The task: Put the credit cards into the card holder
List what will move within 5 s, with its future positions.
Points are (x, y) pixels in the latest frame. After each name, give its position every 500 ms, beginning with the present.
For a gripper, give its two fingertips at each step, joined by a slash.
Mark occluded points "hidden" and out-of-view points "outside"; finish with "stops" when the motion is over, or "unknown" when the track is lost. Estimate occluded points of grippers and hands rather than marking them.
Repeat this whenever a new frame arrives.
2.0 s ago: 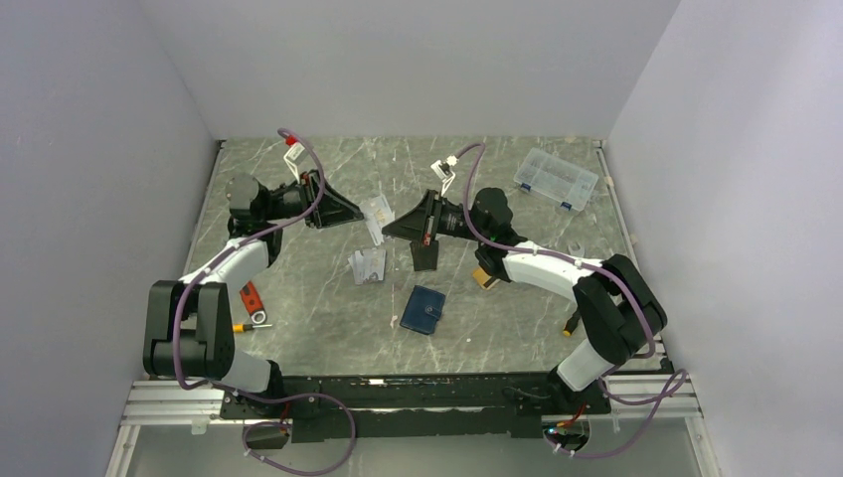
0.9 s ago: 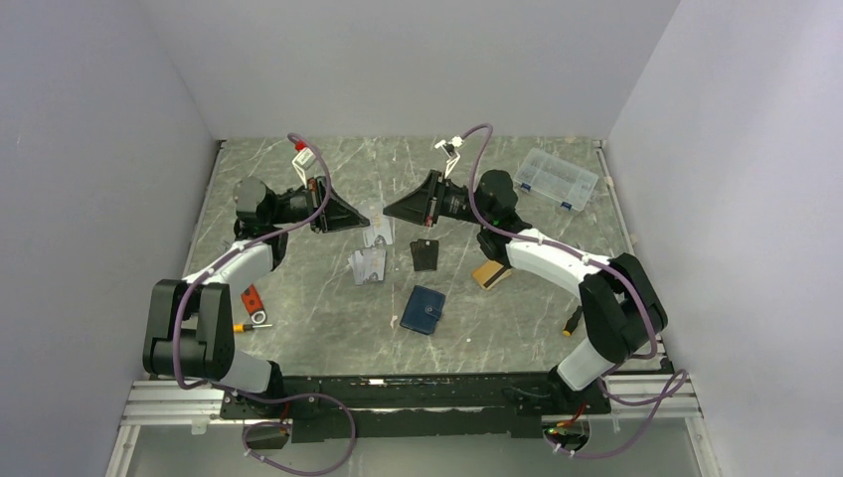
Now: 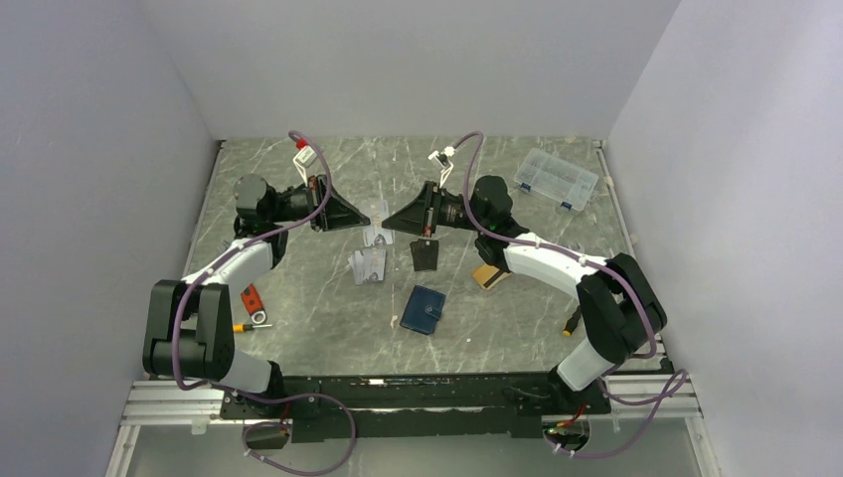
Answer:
silver credit card: (377, 224) (406, 262) (419, 290) (432, 295) (444, 303) (450, 306) (455, 306) (457, 299) (457, 293) (459, 286) (459, 280)
blue card holder: (423, 310) (423, 310) (423, 310) (423, 310) (424, 306) (424, 305) (424, 304) (426, 299) (428, 295) stops
robot's left gripper: (368, 220)/(368, 220) (385, 240)/(390, 246) (377, 293)/(377, 309) (401, 315)/(398, 334) (415, 313)/(412, 338) (414, 307)/(411, 331) (418, 308)/(415, 325) (414, 303)/(414, 312) (411, 296)/(410, 315) (416, 296)/(414, 315) (418, 292)/(417, 305)
robot's right gripper: (382, 224)/(382, 224) (408, 256)/(408, 256) (422, 290)/(422, 290) (435, 285)/(435, 285) (447, 295)/(447, 295) (450, 298)/(450, 297) (457, 295)/(457, 295) (459, 287)/(459, 287) (462, 281)/(462, 281) (462, 271)/(463, 271) (460, 271)/(460, 271)

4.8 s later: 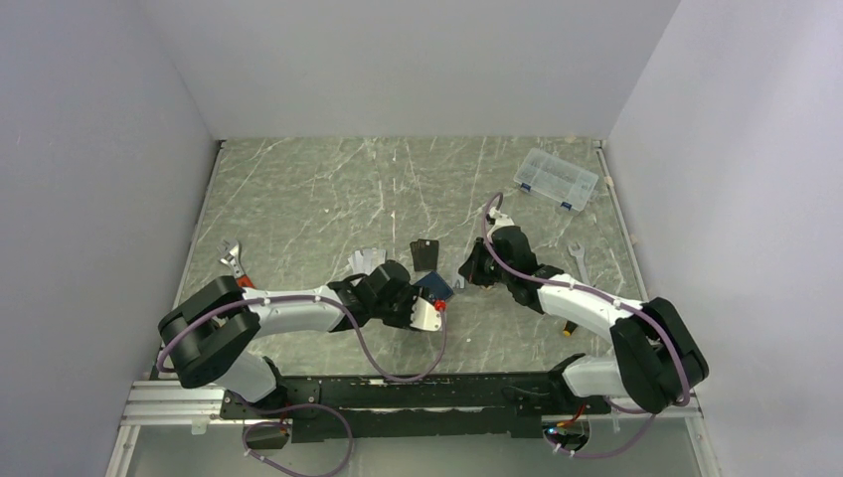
silver credit card: (460, 282) (457, 278) (449, 273) (440, 268) (440, 278) (437, 288) (435, 294) (432, 306) (429, 313) stops
robot's right gripper: (461, 270)/(461, 270) (457, 269)/(458, 269) (458, 259)/(458, 259) (445, 267)/(445, 267) (447, 280)/(447, 280) (442, 286)/(442, 286) (439, 294)/(439, 294) (436, 301)/(436, 301) (429, 313)/(429, 313) stops

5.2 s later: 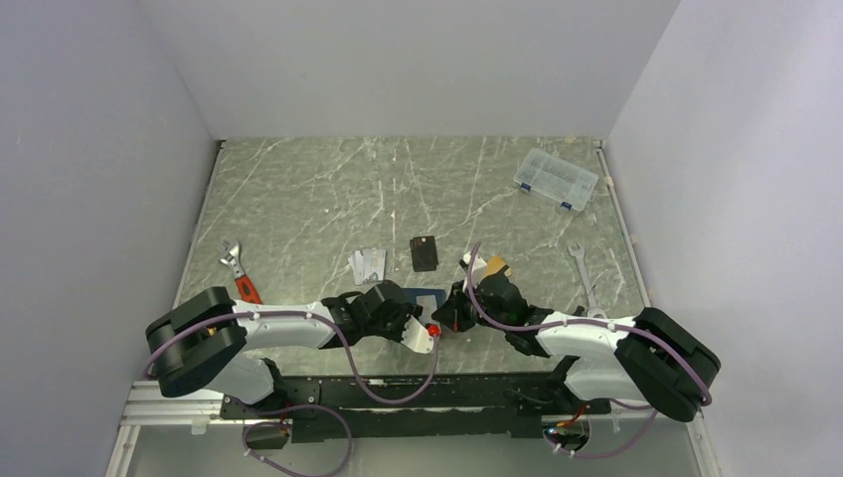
silver credit card: (425, 314) (428, 314) (428, 315) (429, 315) (437, 319) (443, 315) (450, 283) (431, 282) (414, 277) (429, 299) (434, 299)
blue card holder: (423, 306) (425, 304) (427, 306) (429, 308) (432, 306) (426, 307) (408, 304) (400, 289) (411, 300) (411, 297) (409, 292)
robot's left gripper: (406, 304)/(402, 319) (408, 297)/(406, 308) (409, 300)/(408, 307) (415, 307)/(415, 307) (415, 294)/(415, 294) (407, 298)/(407, 298) (381, 300)/(381, 300) (382, 297)/(382, 297) (396, 286)/(396, 286) (393, 293)/(393, 293) (383, 292)/(383, 292)
robot's right gripper: (433, 315)/(433, 315) (432, 316)/(432, 316) (432, 316)/(432, 316) (433, 317)/(433, 317) (439, 314)/(439, 314) (445, 311)/(446, 311) (452, 275)/(452, 275) (435, 280)/(435, 280) (419, 277)/(419, 277) (431, 301)/(431, 301) (436, 300)/(436, 300)

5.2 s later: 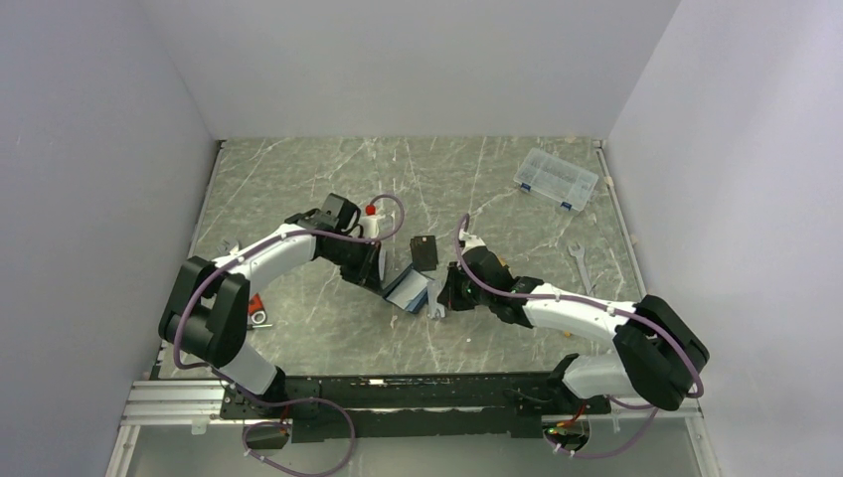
silver credit card: (436, 299) (436, 298) (435, 298) (431, 296) (424, 293) (420, 290) (419, 291) (424, 291) (442, 306) (449, 323) (446, 323)
blue card holder: (408, 290) (408, 281) (409, 274) (412, 273) (416, 274) (419, 277) (419, 278) (420, 278) (415, 292) stops
robot's left gripper: (381, 291)/(381, 291) (374, 277)/(377, 278) (374, 260)/(377, 261) (384, 257)/(387, 258) (384, 261)/(386, 263) (390, 262)/(393, 264) (396, 255)/(407, 261) (403, 261)/(403, 261) (395, 285)/(395, 285) stops
robot's right gripper: (440, 298)/(440, 298) (438, 296)/(438, 296) (439, 296)/(439, 296) (435, 294)/(435, 294) (428, 290)/(428, 290) (425, 288)/(425, 288) (424, 287)/(424, 287) (426, 288)/(426, 288) (451, 300)/(451, 300) (453, 320)/(454, 320) (450, 319)/(450, 319)

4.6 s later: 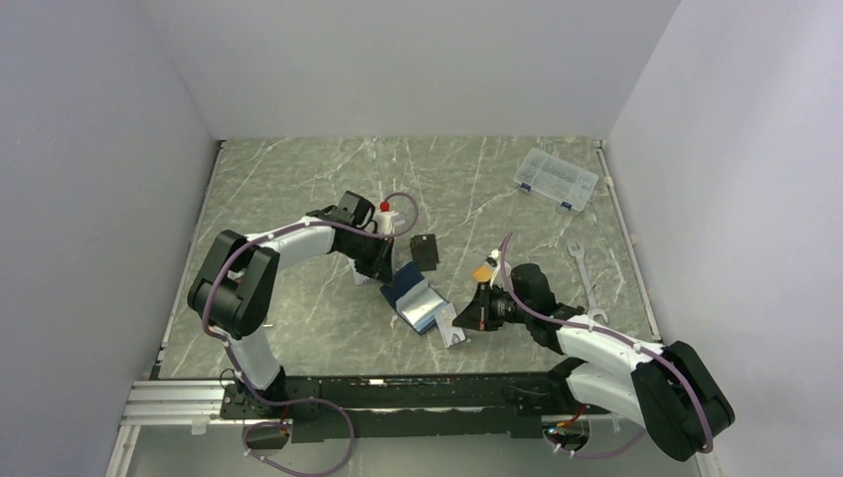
silver credit card: (449, 325) (444, 322) (430, 311) (421, 304) (417, 303) (414, 298) (416, 299) (427, 311) (438, 319) stops
robot's right gripper: (454, 321)/(454, 321) (449, 319)/(449, 319) (434, 302)/(434, 302) (427, 305)/(428, 305) (420, 301)/(420, 301) (416, 294)/(416, 294) (417, 297)/(417, 297) (431, 307)/(431, 307) (441, 312)/(441, 312) stops

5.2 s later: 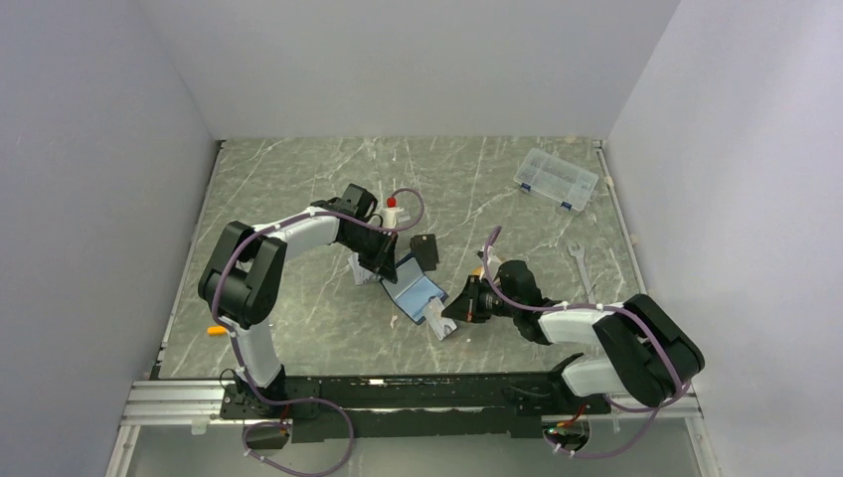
silver credit card: (440, 319) (436, 311) (431, 303) (427, 300) (420, 299) (416, 297) (417, 306) (418, 314) stops
blue card holder: (414, 289) (413, 289) (412, 289) (412, 291) (413, 294) (415, 303) stops
robot's left gripper: (397, 281)/(397, 281) (397, 281)/(397, 281) (397, 281)/(397, 281) (398, 282)/(400, 282) (392, 275)/(395, 276) (397, 296)/(397, 296) (395, 302)/(395, 302) (393, 300)/(396, 300) (395, 286)/(398, 286) (398, 294)/(401, 294) (409, 288)/(411, 289)
robot's right gripper: (443, 312)/(443, 312) (439, 305)/(439, 305) (437, 296)/(437, 296) (426, 290)/(426, 290) (416, 288)/(416, 288) (420, 290)/(420, 290) (426, 301)/(426, 301) (423, 309)/(423, 309) stops

